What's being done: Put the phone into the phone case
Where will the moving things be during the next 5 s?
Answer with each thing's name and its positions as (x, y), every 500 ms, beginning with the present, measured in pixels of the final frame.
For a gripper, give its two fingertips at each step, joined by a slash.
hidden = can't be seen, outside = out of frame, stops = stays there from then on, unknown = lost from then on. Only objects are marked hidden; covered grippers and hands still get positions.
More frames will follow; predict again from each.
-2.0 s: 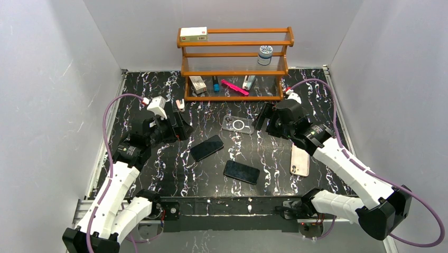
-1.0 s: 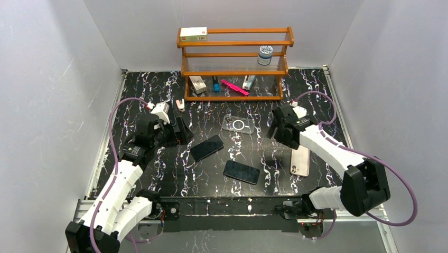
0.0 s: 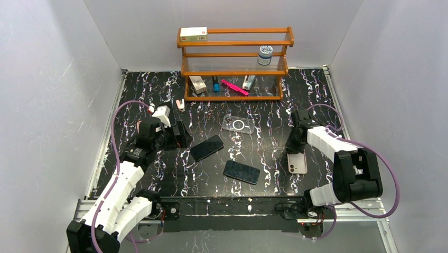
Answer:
beige phone case: (297, 158) (267, 159) (253, 158) (250, 156) (246, 152) (242, 149) stops
black phone: (206, 148) (206, 148) (206, 148) (206, 148) (206, 148) (206, 148) (206, 148) (206, 148) (207, 147) (208, 143) (211, 139)
robot's left gripper: (173, 140)/(192, 138) (173, 140)/(191, 138) (171, 140)/(190, 137) (164, 139)/(184, 136) (159, 141)/(180, 136) (156, 141)/(177, 136) (151, 141)/(172, 134) (143, 141)/(164, 132) stops
robot's right gripper: (288, 152)/(288, 152) (260, 153)/(260, 153) (243, 154)/(243, 154) (240, 152)/(240, 152) (235, 149)/(235, 149) (233, 147)/(233, 147) (220, 153)/(224, 139) (211, 156)/(212, 139) (205, 157)/(206, 140) (201, 149)/(206, 133) (207, 145)/(213, 131)

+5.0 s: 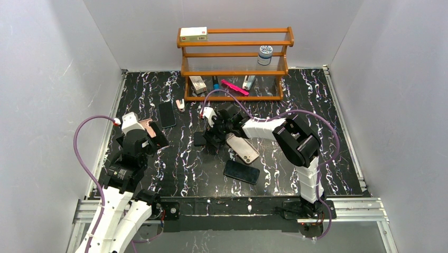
black phone: (211, 138) (208, 141) (207, 142) (207, 144) (211, 145) (223, 143) (251, 138) (260, 142) (263, 145) stops
robot's left gripper: (141, 142)/(162, 133) (140, 142)/(161, 132) (140, 142)/(161, 132) (140, 142)/(161, 133) (146, 142)/(166, 133) (157, 142)/(176, 135) (182, 135)/(193, 130) (211, 135)/(219, 133) (221, 134)/(229, 133) (225, 136)/(232, 137) (227, 139)/(227, 139)
robot's right gripper: (207, 145)/(213, 131) (208, 149)/(213, 135) (205, 151)/(211, 136) (202, 150)/(208, 138) (205, 152)/(213, 141) (212, 144)/(222, 134) (246, 140)/(259, 134) (252, 145)/(267, 139) stops

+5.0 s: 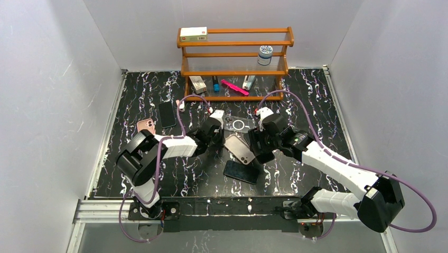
beige phone case: (239, 150) (230, 150) (220, 150) (210, 150) (210, 150) (210, 151) (211, 151) (212, 150) stops
black phone: (261, 147) (247, 147) (231, 148) (215, 148) (212, 148) (210, 149) (209, 150) (211, 149) (212, 148) stops
robot's left gripper: (224, 140)/(224, 140) (203, 144)/(204, 144) (186, 147)/(194, 145) (175, 135)/(189, 125) (174, 139)/(187, 130) (180, 143)/(190, 137) (187, 145)/(193, 140) (193, 146)/(196, 144) (196, 144)/(198, 142) (198, 144)/(199, 142) (199, 142)/(201, 140)
robot's right gripper: (251, 148)/(265, 143) (241, 146)/(254, 139) (229, 148)/(238, 139) (212, 153)/(219, 142) (206, 153)/(211, 141) (205, 151)/(209, 138) (206, 153)/(211, 140) (208, 153)/(213, 140) (208, 152)/(214, 140) (208, 148)/(216, 136) (222, 142)/(229, 138)

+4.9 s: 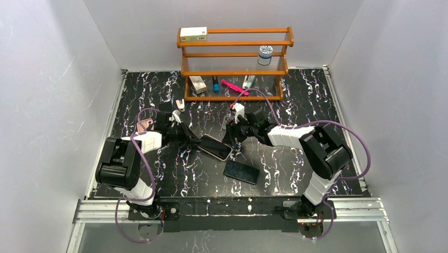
beige phone case: (214, 148) (214, 148) (214, 149) (208, 153) stops
black phone: (214, 147) (214, 147) (214, 148) (207, 153) stops
robot's left gripper: (199, 142)/(200, 141) (195, 143)/(202, 138) (191, 150)/(199, 144) (194, 154)/(198, 150) (200, 153)/(202, 151) (200, 153)/(202, 152) (200, 155)/(201, 153) (200, 155)/(201, 153) (199, 156)/(202, 154) (199, 160)/(201, 158) (200, 160)/(201, 159)
robot's right gripper: (222, 141)/(229, 136) (221, 145)/(227, 141) (221, 147)/(226, 144) (212, 155)/(216, 153) (212, 152)/(216, 150) (211, 150)/(216, 150) (210, 149)/(215, 150) (210, 149)/(214, 150) (209, 151)/(215, 151) stops

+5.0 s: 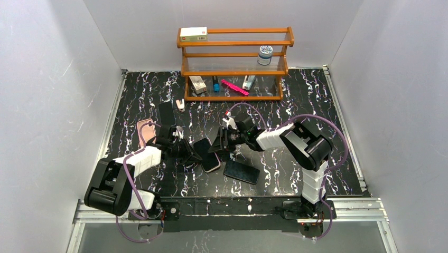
beige phone case: (206, 155) (206, 155) (206, 155) (209, 142) (212, 127) (212, 124) (211, 126) (210, 121) (210, 123) (212, 133) (213, 136)
black phone: (206, 154) (206, 154) (206, 154) (209, 141) (212, 127) (212, 124) (211, 126) (210, 121) (210, 123) (212, 133) (213, 136)
robot's left gripper: (200, 160)/(201, 159) (200, 160)/(202, 159) (196, 161)/(203, 156) (194, 143)/(205, 134) (202, 129)/(205, 123) (205, 125)/(205, 123) (204, 127)/(205, 126) (203, 133)/(205, 127) (208, 131)/(208, 130) (205, 131)/(208, 124) (207, 122)/(207, 121)
robot's right gripper: (208, 151)/(213, 153) (209, 155)/(211, 155) (209, 154)/(210, 154) (217, 132)/(217, 132) (217, 125)/(217, 125) (217, 124)/(217, 125) (215, 126)/(215, 127) (215, 122)/(215, 122) (214, 124)/(214, 125) (216, 133)/(216, 133) (219, 136)/(218, 136)

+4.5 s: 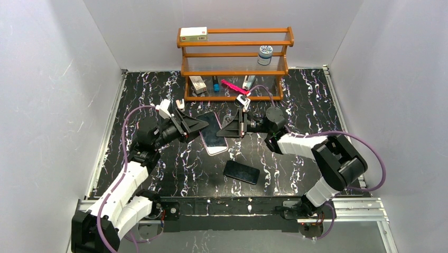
beige phone case: (212, 133) (213, 136) (214, 139) (214, 142) (215, 144) (214, 144) (213, 141) (212, 139) (211, 142) (207, 138) (206, 133)
black phone: (212, 133) (213, 136) (214, 139) (214, 142) (215, 144) (214, 144) (213, 141) (212, 139) (211, 142) (207, 138) (206, 133)
robot's left gripper: (204, 130)/(208, 123) (207, 122)/(207, 122) (208, 126)/(209, 126) (210, 128)/(210, 128) (211, 129)/(211, 129) (210, 132)/(211, 132) (208, 130)/(208, 130) (206, 127)/(207, 126) (201, 131)/(204, 129) (187, 134)/(201, 129) (173, 138)/(192, 135)
robot's right gripper: (216, 133)/(216, 134) (219, 137)/(219, 137) (219, 137)/(219, 137) (216, 128)/(215, 126) (214, 125)/(213, 125) (214, 127)/(215, 127) (217, 135)/(219, 134) (217, 137)/(218, 137) (216, 139)/(216, 139) (214, 136)/(214, 136) (212, 132)/(212, 132)

